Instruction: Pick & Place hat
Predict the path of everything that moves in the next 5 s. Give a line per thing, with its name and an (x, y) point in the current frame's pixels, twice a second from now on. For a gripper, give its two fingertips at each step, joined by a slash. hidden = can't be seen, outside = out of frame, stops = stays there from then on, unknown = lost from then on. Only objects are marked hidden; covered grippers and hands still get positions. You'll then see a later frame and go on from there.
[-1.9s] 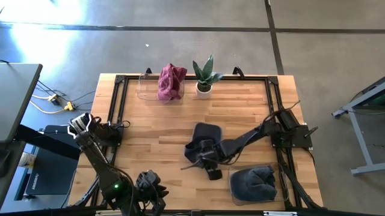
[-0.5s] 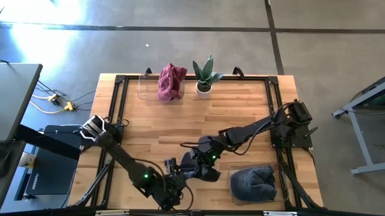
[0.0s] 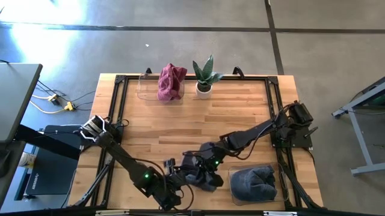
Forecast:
blue denim cap: (200, 168) (196, 175) (190, 180) (190, 185) (192, 185) (195, 177) (193, 176) (193, 177) (192, 180) (193, 184) (200, 187)
robot's left gripper: (185, 179)/(186, 181) (184, 182)/(184, 182) (183, 186)/(183, 186) (187, 194)/(187, 194) (192, 186)/(192, 186) (195, 180)/(195, 180) (195, 175)/(195, 176) (192, 181)/(192, 181) (190, 182)/(190, 182) (190, 186)/(190, 186) (192, 191)/(192, 191)
robot's right gripper: (198, 184)/(196, 180) (214, 189)/(211, 179) (210, 186)/(209, 172) (203, 183)/(198, 169) (204, 183)/(195, 172) (212, 183)/(202, 176) (209, 177)/(199, 168) (210, 175)/(201, 166) (219, 186)/(208, 178) (210, 187)/(201, 177) (205, 194)/(200, 181)

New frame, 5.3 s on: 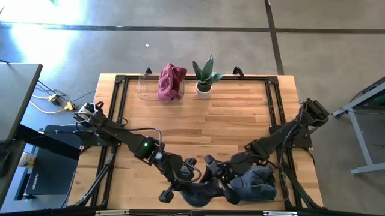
blue denim cap: (203, 191) (211, 181) (218, 171) (226, 161) (239, 168) (247, 183) (249, 182) (250, 179) (254, 183) (258, 184) (261, 184)
robot's left gripper: (193, 195)/(193, 195) (194, 192)/(194, 192) (187, 170)/(186, 173) (198, 170)/(197, 174) (201, 175)/(201, 183) (223, 169)/(225, 176) (226, 157)/(228, 162) (231, 161)/(231, 162) (253, 160)/(253, 160) (244, 167)/(244, 167) (248, 175)/(248, 175)
robot's right gripper: (205, 199)/(199, 187) (203, 191)/(203, 190) (209, 171)/(209, 171) (224, 157)/(224, 157) (246, 162)/(246, 162) (244, 178)/(244, 178) (254, 175)/(254, 175) (263, 171)/(263, 171) (267, 176)/(267, 176) (276, 174)/(276, 174) (273, 175)/(273, 175)

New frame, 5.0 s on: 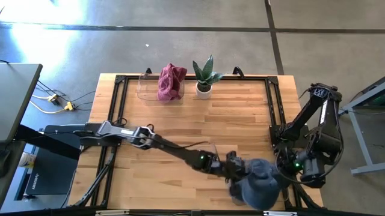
blue denim cap: (261, 184) (257, 181) (256, 182) (256, 182) (256, 182) (256, 182) (256, 183) (256, 184) (256, 182) (256, 179) (252, 175)
dark blue denim cap: (253, 184) (253, 184) (253, 184) (253, 184) (253, 184) (253, 184) (253, 184) (253, 183) (253, 181) (253, 180) (250, 176)
clear plastic tray: (256, 184) (256, 184) (256, 184) (256, 184) (256, 184) (256, 184) (256, 184) (255, 183) (255, 181) (254, 180) (251, 175)
robot's left gripper: (248, 175)/(248, 175) (254, 161)/(254, 161) (233, 172)/(233, 172) (226, 196)/(226, 196) (219, 208)/(219, 208) (219, 209)/(219, 209) (219, 209)/(219, 209) stops
robot's right gripper: (273, 175)/(273, 175) (262, 186)/(262, 186) (258, 191)/(258, 190) (278, 199)/(282, 193) (271, 202)/(273, 198) (274, 193)/(275, 193) (257, 177)/(257, 177) (265, 171)/(265, 171) (270, 167)/(270, 167) (280, 199)/(280, 199) (271, 180)/(271, 180)

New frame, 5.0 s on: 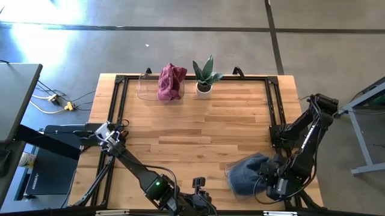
blue denim cap: (252, 175) (250, 172) (246, 170) (243, 167) stops
dark blue denim cap: (250, 176) (248, 173) (245, 171) (242, 168) stops
clear plastic tray: (251, 175) (250, 173) (247, 170) (244, 167) stops
robot's left gripper: (216, 209)/(216, 209) (216, 209)/(216, 209) (215, 210)/(215, 210) (215, 210)/(215, 210) (207, 189)/(207, 189) (212, 159)/(212, 159) (231, 144)/(231, 144) (237, 148)/(237, 148) (241, 154)/(241, 154) (242, 154)/(242, 154) (237, 145)/(237, 145)
robot's right gripper: (271, 180)/(271, 180) (281, 190)/(281, 190) (273, 181)/(273, 181) (261, 181)/(261, 181) (266, 165)/(266, 165) (261, 171)/(261, 171) (268, 174)/(268, 174) (267, 179)/(267, 179) (257, 171)/(257, 171) (257, 173)/(257, 173) (269, 192)/(269, 192)

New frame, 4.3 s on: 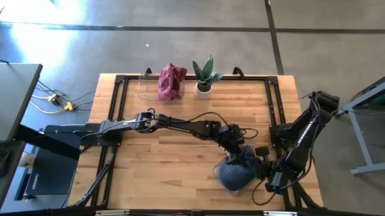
blue denim cap: (241, 168) (242, 169) (244, 170) (245, 173) (251, 184) (253, 187) stops
dark blue denim cap: (240, 168) (241, 169) (243, 171) (244, 173) (250, 184) (251, 187) stops
clear plastic tray: (241, 167) (243, 168) (244, 169) (246, 172) (252, 184) (253, 186) stops
robot's left gripper: (242, 154)/(242, 154) (244, 149)/(244, 149) (225, 169)/(225, 169) (204, 202)/(204, 202) (212, 206)/(212, 206) (211, 197)/(211, 197) (206, 189)/(206, 189) (199, 189)/(199, 189) (188, 160)/(188, 160) (190, 147)/(190, 147) (193, 144)/(193, 144)
robot's right gripper: (255, 169)/(255, 169) (264, 183)/(264, 183) (251, 165)/(251, 165) (242, 140)/(242, 140) (264, 163)/(264, 163) (265, 166)/(265, 166) (243, 179)/(243, 178) (230, 182)/(230, 182) (241, 139)/(241, 139) (243, 133)/(243, 133) (239, 129)/(239, 129)

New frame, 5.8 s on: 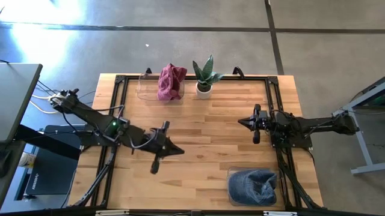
robot's left gripper: (185, 153)/(185, 153) (169, 141)/(169, 141) (168, 140)/(168, 140) (156, 135)/(156, 135) (145, 141)/(145, 141) (154, 120)/(154, 120) (153, 124)/(153, 124) stops
robot's right gripper: (237, 122)/(237, 122) (237, 122)/(237, 122) (243, 115)/(243, 115) (244, 114)/(244, 114) (244, 114)/(244, 114) (243, 114)/(243, 114) (243, 114)/(243, 114) (243, 114)/(243, 114) (243, 114)/(243, 114) (243, 114)/(243, 114) (241, 124)/(241, 124)

